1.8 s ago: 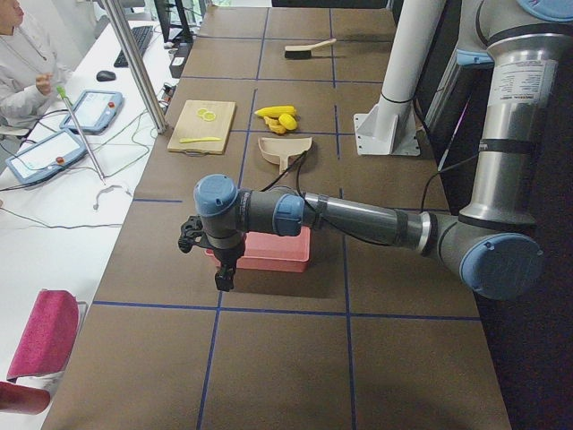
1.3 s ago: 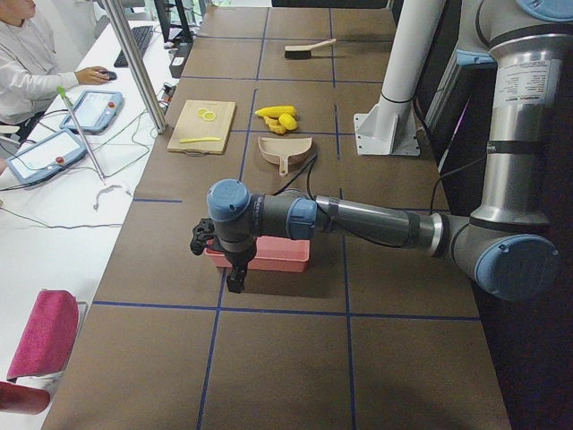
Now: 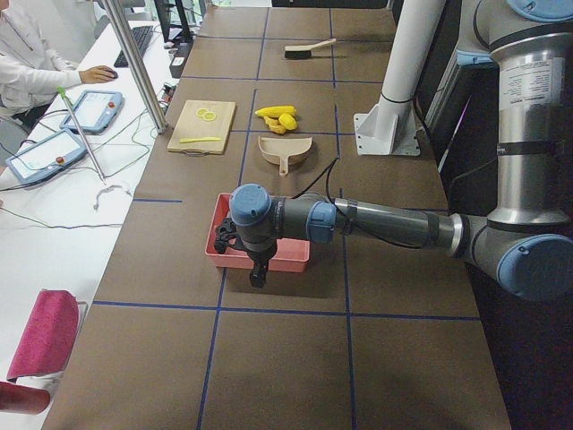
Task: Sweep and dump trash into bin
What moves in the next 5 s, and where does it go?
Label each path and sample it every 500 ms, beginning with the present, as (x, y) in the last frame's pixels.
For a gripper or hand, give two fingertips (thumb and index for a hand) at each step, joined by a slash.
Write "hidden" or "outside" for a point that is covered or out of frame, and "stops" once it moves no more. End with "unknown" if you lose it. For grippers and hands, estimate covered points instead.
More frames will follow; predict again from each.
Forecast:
hand brush with black bristles: (306, 49) (306, 49) (306, 49) (306, 49) (306, 49) (304, 52) (302, 55) (300, 57) (297, 63) (294, 73) (291, 83)
left gripper: (257, 287)/(259, 277) (250, 257)/(253, 248) (243, 227)/(248, 220) (242, 201)/(249, 196) (249, 180)/(256, 177) (257, 173)/(266, 171) (266, 170)/(276, 168) (274, 167)/(286, 166) (280, 167)/(289, 166) (279, 166)/(288, 166) (276, 164)/(285, 164)
right gripper: outside outside outside (315, 38)/(315, 34) (319, 49)/(319, 45) (318, 53)/(318, 49) (316, 55)/(316, 51) (315, 58)/(315, 54) (312, 63)/(312, 60) (310, 72)/(310, 69) (306, 82)/(306, 78)
hand on the right: outside outside outside (136, 30)/(144, 29) (137, 32)/(145, 32) (137, 32)/(145, 32) (136, 32)/(144, 32) (136, 31)/(143, 32) (134, 31)/(140, 32) (128, 37)/(133, 37) (119, 46)/(125, 48)

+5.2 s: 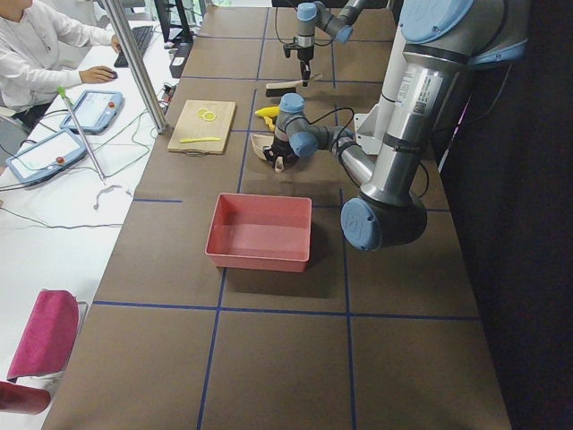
beige dustpan: (277, 149) (278, 145) (279, 142) (279, 138) (279, 134) (278, 131) (276, 129) (274, 127) (269, 126) (261, 125) (254, 124)
hand brush with black bristles: (290, 87) (288, 93) (285, 100) (284, 103) (284, 105) (283, 107) (283, 104) (283, 101) (285, 90) (289, 68) (292, 46)
yellow toy corn cob: (276, 111) (276, 111) (276, 111) (275, 112) (274, 112) (272, 113) (270, 114) (267, 114) (263, 114) (256, 114) (249, 113)
toy ginger root: (274, 125) (273, 125) (272, 124) (270, 123) (267, 121) (263, 120) (262, 120) (260, 120) (255, 120) (248, 120) (241, 119)
left gripper: (275, 163)/(284, 163) (275, 157)/(284, 157) (276, 151)/(285, 151) (276, 147)/(285, 147) (276, 143)/(285, 143) (276, 140)/(285, 140) (275, 139)/(284, 139) (274, 138)/(283, 138) (272, 137)/(281, 136) (268, 136)/(276, 134) (264, 135)/(272, 133)
right gripper: (305, 86)/(305, 82) (304, 93)/(304, 89) (303, 100)/(303, 97) (302, 104)/(302, 100) (300, 106)/(300, 102) (299, 107)/(299, 104) (301, 105)/(301, 102) (303, 103)/(303, 99) (305, 92)/(305, 89) (307, 73)/(307, 69) (309, 53)/(309, 50)
hand on the left: (107, 71)/(116, 73) (107, 71)/(116, 73) (107, 71)/(116, 73) (89, 58)/(97, 60) (66, 40)/(73, 41) (43, 23)/(49, 23) (44, 27)/(50, 30) (46, 32)/(52, 37) (46, 34)/(52, 40) (46, 30)/(51, 37) (45, 27)/(50, 34)
hand on the right: (116, 49)/(123, 51) (117, 48)/(123, 50) (117, 48)/(123, 49) (109, 54)/(117, 55) (99, 62)/(109, 62) (89, 70)/(101, 69) stops

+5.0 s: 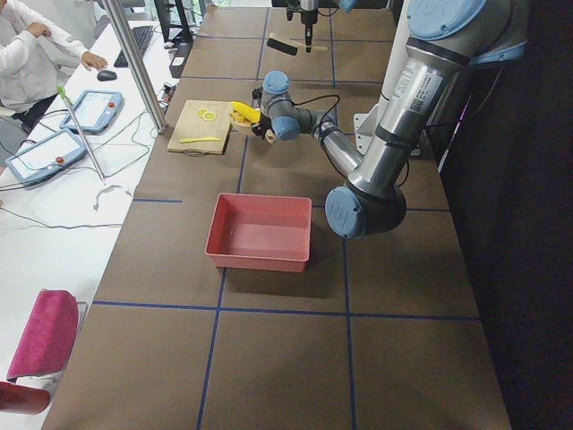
beige dustpan: (253, 124) (246, 134) (239, 157) (230, 190) (223, 221) (219, 233) (217, 239) (214, 235) (214, 223) (225, 178) (247, 163)
yellow toy corn cob: (248, 113) (243, 124) (236, 145) (228, 172) (223, 199) (244, 228) (255, 246) (252, 251) (249, 254) stops
toy ginger root: (240, 119) (235, 131) (227, 152) (217, 181) (210, 207) (222, 210) (232, 213) (236, 218) (240, 221) stops
left gripper: (263, 135)/(271, 133) (254, 149)/(262, 147) (247, 176)/(256, 174) (241, 211)/(251, 209) (234, 244)/(245, 243) (222, 252)/(232, 255) (212, 253)/(222, 258) (205, 242)/(215, 248) (201, 228)/(212, 234) (216, 193)/(226, 195) (238, 175)/(247, 177)
hand on the left: (45, 27)/(50, 34) (45, 24)/(50, 31) (45, 23)/(50, 30) (44, 23)/(51, 29) (44, 23)/(51, 29) (45, 30)/(52, 36) (45, 35)/(52, 40) stops

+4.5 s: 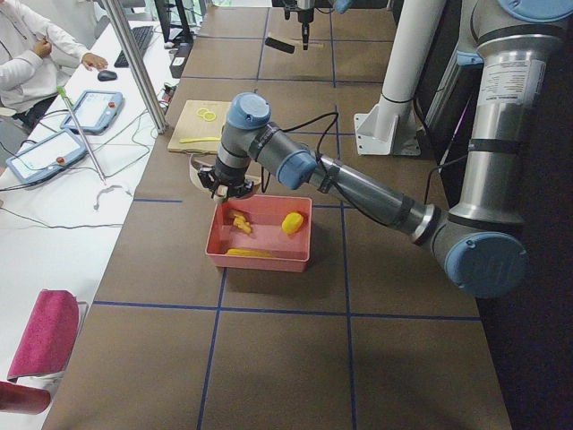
beige dustpan: (224, 178) (246, 164) (268, 150) (280, 142) (282, 142) (284, 142) (285, 142) stops
left gripper: (215, 193)/(225, 196) (237, 176)/(246, 178) (258, 159)/(267, 160) (271, 149)/(280, 150) (273, 149)/(282, 149) (275, 148)/(284, 148) (272, 149)/(283, 150) (259, 152)/(278, 154) (247, 155)/(273, 158) (232, 172)/(261, 174) (220, 189)/(250, 189)

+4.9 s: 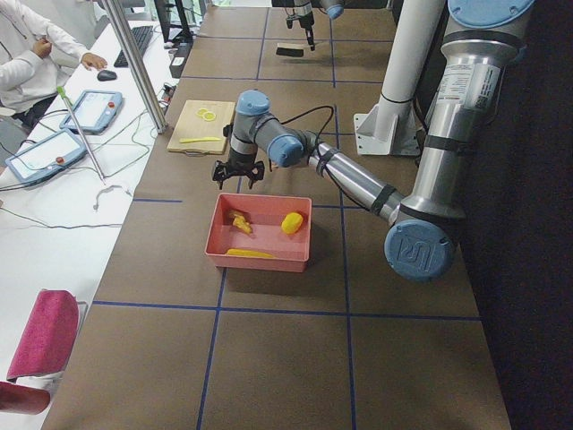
left gripper: (220, 188)/(251, 188) (217, 194)/(248, 193) (214, 200)/(246, 199) (213, 215)/(244, 209) (217, 236)/(243, 224) (223, 254)/(242, 243) (229, 272)/(240, 261) (237, 285)/(243, 274) (243, 294)/(248, 283) (251, 304)/(255, 293) (253, 308)/(256, 296)
right gripper: (313, 51)/(312, 47) (309, 44)/(308, 39) (304, 37)/(304, 32) (300, 27)/(300, 23) (297, 18)/(297, 14) outside outside outside outside outside outside

